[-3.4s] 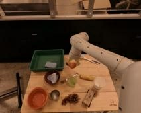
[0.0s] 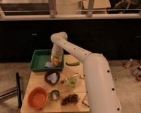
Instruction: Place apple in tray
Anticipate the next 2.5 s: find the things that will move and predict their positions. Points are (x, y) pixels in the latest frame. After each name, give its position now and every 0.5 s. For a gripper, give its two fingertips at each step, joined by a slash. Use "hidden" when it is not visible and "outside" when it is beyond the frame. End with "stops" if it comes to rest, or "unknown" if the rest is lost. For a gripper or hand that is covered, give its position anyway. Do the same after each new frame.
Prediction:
red apple: (56, 63) (55, 63) (54, 62) (53, 60) (53, 58) (54, 58)
robot's right gripper: (56, 62)/(55, 62) (55, 62)/(54, 62) (54, 61)/(53, 62) (54, 59)/(51, 59) (57, 57)/(47, 57) (59, 55)/(46, 55)

